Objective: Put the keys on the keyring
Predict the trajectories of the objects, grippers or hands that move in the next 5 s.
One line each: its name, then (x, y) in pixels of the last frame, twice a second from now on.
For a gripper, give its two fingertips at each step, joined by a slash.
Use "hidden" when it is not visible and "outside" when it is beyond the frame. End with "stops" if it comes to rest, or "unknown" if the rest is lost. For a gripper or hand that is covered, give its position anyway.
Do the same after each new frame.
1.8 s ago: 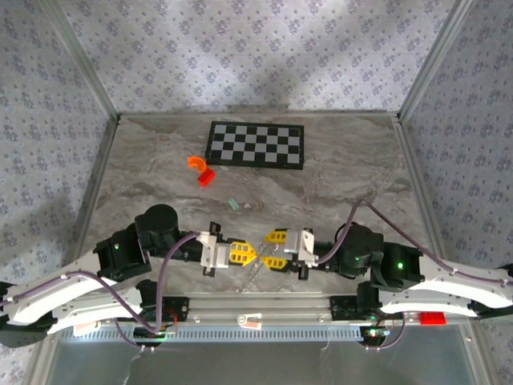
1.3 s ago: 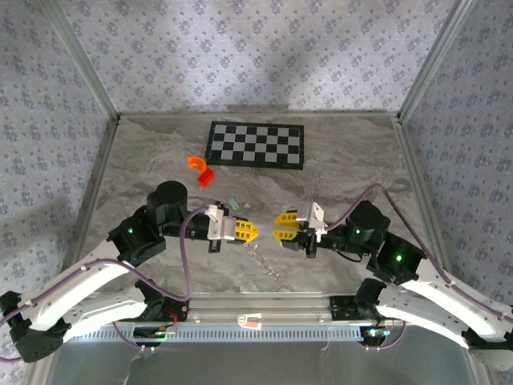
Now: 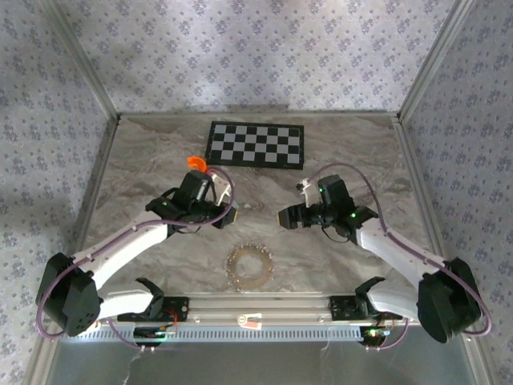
robot's left gripper: (233, 212)/(234, 213) (228, 219)/(231, 220) (220, 226)/(223, 227) (208, 222)/(211, 222) (204, 220)/(208, 221) (202, 220)/(207, 221) stops
robot's right gripper: (278, 217)/(294, 212) (277, 221)/(294, 217) (259, 224)/(273, 217) (244, 238)/(251, 233) (243, 239)/(248, 236) (241, 243)/(247, 241) (241, 245)/(246, 243) (240, 246)/(245, 244) stops

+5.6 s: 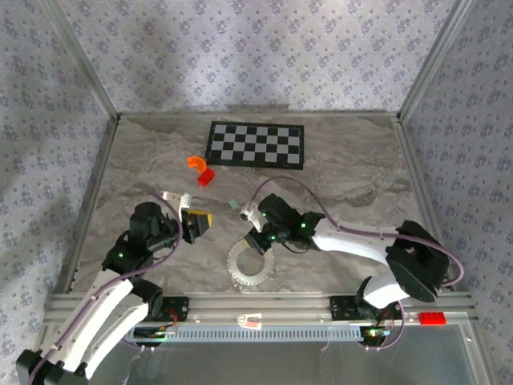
metal disc with small keyrings: (250, 261) (240, 230) (250, 252) (221, 268) stops
robot's left gripper: (205, 214)/(210, 215) (223, 222)/(225, 225) (222, 216)/(223, 218) (212, 211)/(214, 212) (182, 205)/(186, 204) (173, 203)/(177, 202) (169, 202)/(173, 201) stops
robot's right gripper: (246, 239)/(246, 239) (247, 226)/(247, 226) (247, 216)/(247, 216) (256, 224)/(262, 213) (233, 241)/(240, 229) (202, 244)/(209, 235) (200, 259)/(205, 252) (203, 266)/(207, 260) (200, 268)/(204, 262) (198, 269)/(202, 263) (197, 271)/(200, 266)

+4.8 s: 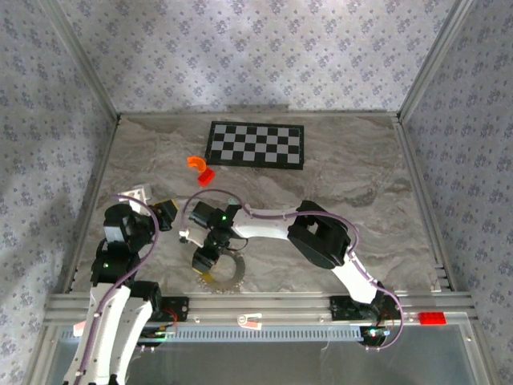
metal disc with small keyrings: (221, 268) (221, 269) (226, 267) (231, 252) (236, 233) (240, 220) (241, 218) (243, 218) (245, 219) (245, 223) (243, 229)
robot's left gripper: (168, 202)/(172, 201) (168, 202)/(172, 201) (168, 202)/(172, 201) (182, 197)/(186, 197) (216, 205)/(216, 205) (239, 218)/(239, 218) (234, 217)/(235, 218) (237, 214)/(238, 215) (245, 219)/(246, 221) (240, 217)/(241, 222) (236, 214)/(238, 218)
robot's right gripper: (197, 270)/(201, 264) (198, 270)/(200, 268) (202, 268)/(202, 267) (221, 239)/(222, 239) (232, 209)/(232, 208) (241, 209)/(241, 208) (244, 207)/(244, 206) (244, 207)/(244, 207) (244, 206)/(244, 206) (244, 205)/(244, 205) (244, 211)/(244, 210)

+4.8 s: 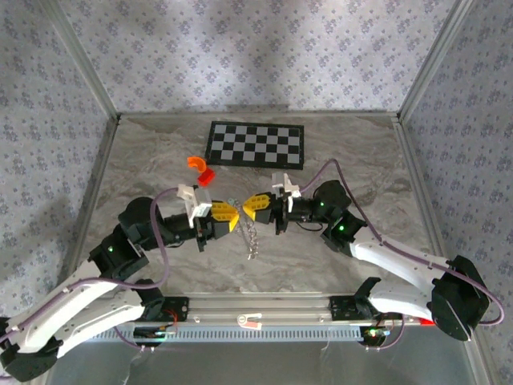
robot's left gripper: (237, 211)/(239, 215) (233, 215)/(235, 218) (231, 217)/(231, 218) (234, 221)/(235, 228) (238, 219)/(239, 228) (244, 220)/(245, 229) (233, 219)/(234, 226) (231, 204)/(234, 212) (235, 203)/(238, 209) (238, 208)/(238, 209) (237, 210)/(237, 210)
robot's right gripper: (244, 207)/(244, 207) (243, 213)/(243, 213) (242, 216)/(242, 216) (242, 215)/(242, 215) (242, 212)/(242, 212) (242, 207)/(242, 207) (243, 205)/(243, 205) (242, 206)/(242, 206) (242, 208)/(242, 207) (242, 208)/(242, 208) (248, 220)/(248, 209)

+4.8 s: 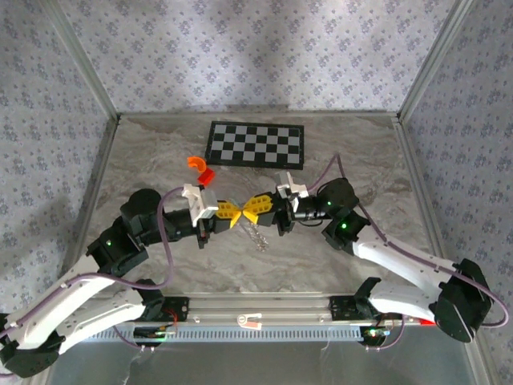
metal disc with small keyrings: (249, 226) (246, 231) (242, 235) (239, 243) (243, 246) (246, 241) (249, 236) (246, 226) stops
robot's left gripper: (239, 211)/(239, 211) (236, 210)/(236, 210) (237, 228)/(237, 228) (237, 232)/(237, 232) (238, 231)/(238, 231) (238, 231)/(238, 231) (237, 222)/(239, 230) (240, 213)/(243, 222) (240, 205)/(242, 213) (240, 205)/(242, 212) (236, 202)/(239, 211)
robot's right gripper: (244, 212)/(244, 210) (259, 220)/(260, 209) (252, 231)/(253, 220) (246, 236)/(246, 223) (244, 231)/(244, 227) (244, 231)/(244, 229) (246, 223)/(246, 222) (249, 206)/(249, 205) (249, 208)/(249, 207) stops

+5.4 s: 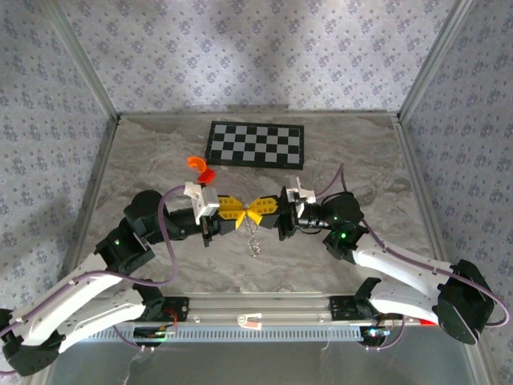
metal disc with small keyrings: (249, 227) (248, 228) (247, 233) (245, 240) (244, 248) (249, 246) (251, 243) (248, 234) (249, 230) (251, 233) (249, 234)
robot's left gripper: (243, 206)/(245, 212) (244, 210)/(244, 210) (240, 212)/(240, 212) (239, 228)/(239, 228) (239, 234)/(239, 234) (241, 235)/(241, 235) (240, 232)/(241, 234) (240, 223)/(241, 231) (241, 213)/(243, 222) (244, 209)/(246, 216) (247, 213)/(247, 214)
robot's right gripper: (248, 210)/(248, 210) (248, 210)/(248, 209) (256, 223)/(257, 209) (259, 232)/(260, 220) (251, 239)/(252, 225) (246, 238)/(246, 232) (245, 233)/(245, 232) (249, 219)/(249, 219) (251, 213)/(251, 212) stops

